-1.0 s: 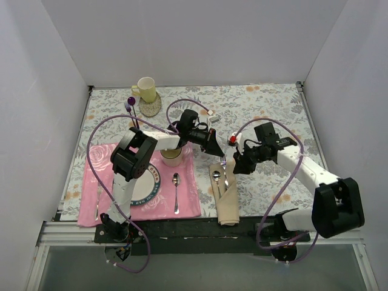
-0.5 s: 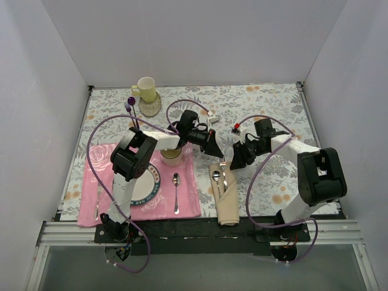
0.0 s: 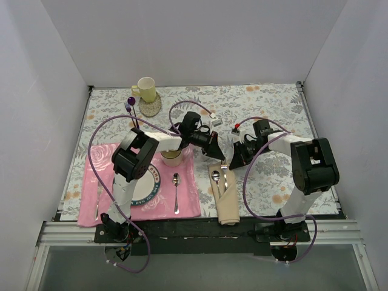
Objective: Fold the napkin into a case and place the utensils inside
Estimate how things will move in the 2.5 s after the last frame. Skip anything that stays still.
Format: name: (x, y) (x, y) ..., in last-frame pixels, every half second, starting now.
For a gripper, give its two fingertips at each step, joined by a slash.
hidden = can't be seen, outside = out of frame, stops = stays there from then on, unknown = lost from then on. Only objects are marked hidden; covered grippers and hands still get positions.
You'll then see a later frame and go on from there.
beige folded napkin: (226, 193) (226, 193) (226, 193) (226, 190) (226, 181) (227, 172)
silver fork: (226, 178) (226, 183) (225, 187) (226, 185) (227, 176) (228, 167)
silver spoon: (219, 189) (219, 189) (219, 189) (219, 185) (220, 177) (221, 168)
robot's left gripper: (225, 159)/(225, 159) (226, 166)/(226, 166) (225, 169)/(225, 170) (224, 162)/(227, 165) (219, 141)/(225, 145) (197, 96)/(208, 99)
robot's right gripper: (230, 168)/(230, 167) (230, 168)/(230, 168) (230, 168)/(230, 167) (231, 166)/(231, 166) (233, 155)/(233, 155) (235, 124)/(245, 121)

